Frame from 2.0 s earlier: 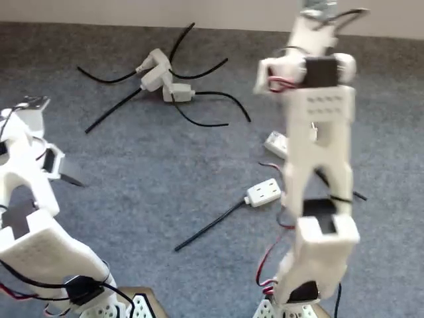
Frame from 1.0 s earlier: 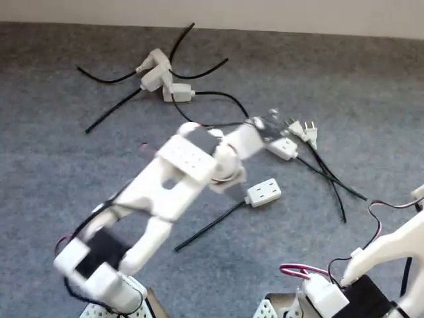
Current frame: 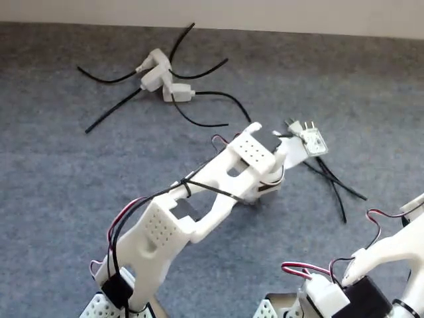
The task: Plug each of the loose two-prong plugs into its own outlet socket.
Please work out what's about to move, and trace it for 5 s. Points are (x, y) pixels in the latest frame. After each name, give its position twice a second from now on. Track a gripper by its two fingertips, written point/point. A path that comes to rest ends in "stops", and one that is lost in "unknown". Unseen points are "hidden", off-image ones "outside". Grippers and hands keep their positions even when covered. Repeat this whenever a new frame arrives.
white outlet socket with black cord: (261, 191) (200, 172) (162, 160) (158, 157) stops
white two-prong plug with black cord: (311, 136) (311, 136) (311, 136) (311, 136) (311, 136) (322, 141) (337, 153) (345, 160) (345, 160) hidden hidden
left gripper: (249, 181)/(260, 203) (189, 168)/(206, 179) (152, 158)/(177, 165) (141, 147)/(174, 153) (136, 143)/(171, 148) stops
right gripper: outside outside (360, 177)/(388, 187) (332, 141)/(361, 147) (310, 140)/(338, 142) (315, 146)/(336, 148) (335, 151)/(354, 155) (354, 137)/(379, 146) (318, 145)/(351, 152) (324, 152)/(352, 160) (330, 160)/(352, 167)

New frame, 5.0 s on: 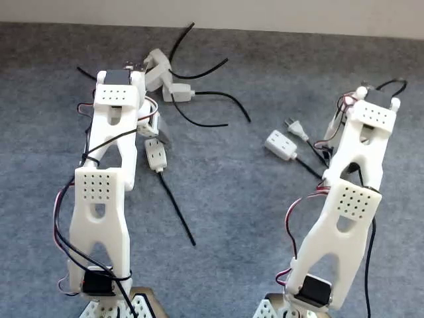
right gripper: (330, 160)/(352, 167) (329, 161)/(351, 168) (328, 162)/(349, 168) (333, 155)/(356, 164) (333, 158)/(354, 166) (332, 158)/(353, 166) (331, 154)/(352, 162) (330, 151)/(351, 158) (336, 155)/(357, 163) (344, 161)/(364, 169) (356, 165)/(374, 174)

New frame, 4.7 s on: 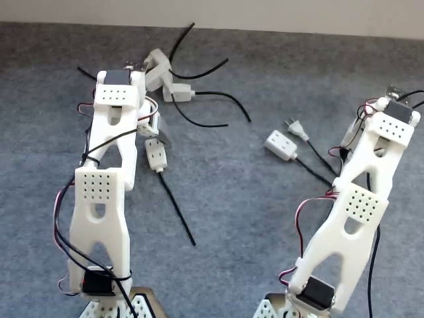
white two-prong plug with black cord: hidden (376, 170) (389, 178) (397, 183) (403, 186) (410, 189) (407, 189) (415, 189) (415, 190) (415, 192) (414, 194)
right gripper: (347, 164)/(366, 172) (362, 166)/(378, 175) (380, 174)/(394, 184) (394, 174)/(404, 186) (406, 172)/(413, 186) (418, 169)/(422, 187) (392, 185)/(405, 202) (407, 184)/(417, 200) (404, 189)/(415, 207) stops

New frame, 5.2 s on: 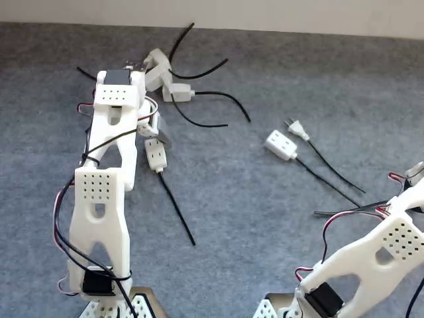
white outlet socket with black cord: (282, 146) (282, 146) (281, 145) (280, 145) (273, 150) (267, 154) (262, 158) stops
white two-prong plug with black cord: (413, 195) (414, 193) (410, 180) (387, 139) (347, 165) (307, 191) (273, 210) (263, 199) (252, 188) (246, 183) (244, 183)
left gripper: (136, 142)/(171, 147) (136, 142)/(171, 147) (136, 142)/(171, 147) (135, 139)/(171, 143) (134, 119)/(173, 121) (132, 99)/(174, 99) (137, 84)/(182, 86) (166, 89)/(216, 106) (195, 94)/(250, 125) (212, 106)/(268, 143) (218, 123)/(267, 157)
right gripper: (406, 190)/(413, 204) (406, 189)/(413, 202) (403, 176)/(411, 188) (382, 134)/(394, 141) (339, 162)/(353, 163) (296, 191)/(312, 184) (259, 211)/(278, 199) (250, 200)/(267, 189) (241, 188)/(257, 179) (234, 183)/(251, 174) (232, 186)/(250, 175)

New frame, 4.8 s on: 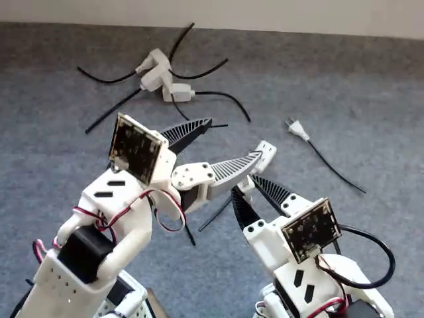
white two-prong plug with black cord: (245, 184) (242, 182) (244, 182) (260, 189) (262, 190) (260, 185) (254, 178) hidden hidden hidden hidden
left gripper: (212, 119)/(262, 152) (227, 129)/(274, 165) (238, 136)/(282, 174) (232, 132)/(280, 171) (222, 127)/(269, 160) (169, 118)/(217, 131) (100, 120)/(147, 113) (74, 147)/(113, 129) (100, 154)/(139, 141) (126, 163)/(160, 149) (137, 163)/(163, 151)
right gripper: (233, 186)/(251, 175) (231, 186)/(248, 175) (233, 187)/(249, 176) (249, 190)/(266, 181) (252, 189)/(266, 181) (251, 184)/(264, 176) (246, 164)/(259, 157) (276, 152)/(289, 150) (321, 166)/(333, 168) (320, 169)/(332, 171) (320, 170)/(332, 172)

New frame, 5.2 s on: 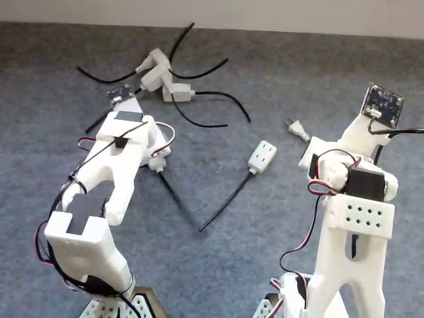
white outlet socket with black cord: (154, 157) (170, 165) (228, 177) (249, 185) (267, 192) (245, 169) (241, 174) (242, 177) stops
white outlet socket with black cord: (262, 158) (262, 158) (262, 158) (283, 173) (303, 188) stops
left gripper: (141, 163)/(164, 152) (158, 168)/(180, 160) (216, 178)/(238, 170) (238, 183)/(260, 182) (258, 185)/(278, 195) (240, 160)/(252, 177) (231, 164)/(243, 195) (175, 157)/(203, 179) (114, 152)/(159, 158) (98, 164)/(145, 158) (95, 162)/(142, 154)
right gripper: (319, 170)/(331, 173) (328, 172)/(340, 175) (328, 172)/(340, 175) (335, 174)/(347, 177) (344, 178)/(356, 181) (349, 182)/(361, 185) (344, 180)/(356, 184) (312, 164)/(324, 166) (272, 150)/(286, 149) (247, 155)/(260, 152) (246, 160)/(260, 156)

